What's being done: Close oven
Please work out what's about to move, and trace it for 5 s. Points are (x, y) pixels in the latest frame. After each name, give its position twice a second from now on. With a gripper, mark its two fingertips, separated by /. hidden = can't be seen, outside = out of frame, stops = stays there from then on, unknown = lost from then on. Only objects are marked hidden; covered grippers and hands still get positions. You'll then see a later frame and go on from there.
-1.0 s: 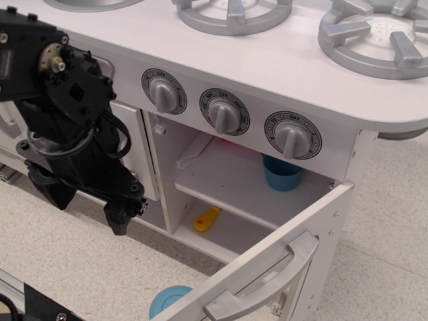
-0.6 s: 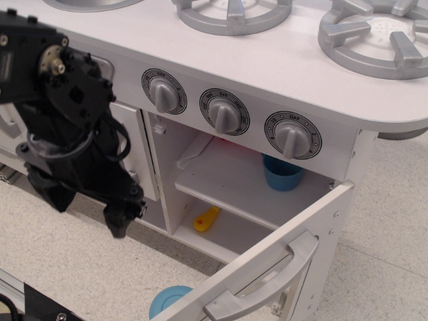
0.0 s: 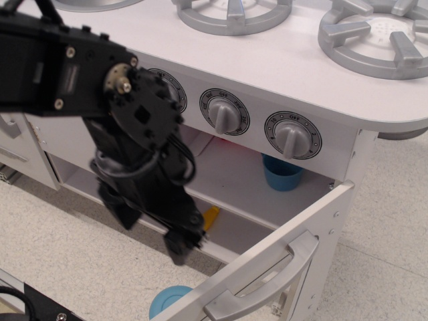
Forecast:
white oven door with window and gray handle: (253, 300) (252, 299) (248, 297) (242, 289) (236, 278) (230, 266) (227, 253) (231, 236) (235, 219) (237, 214) (239, 211)
black robot gripper: (128, 229)/(179, 263) (156, 262)/(202, 304) (159, 264)/(204, 308) (158, 268)/(204, 308) (154, 272)/(203, 304) (150, 277)/(202, 300) (152, 267)/(206, 284) (163, 237)/(216, 248) (175, 207)/(226, 213) (160, 207)/(212, 214) (150, 207)/(204, 215)

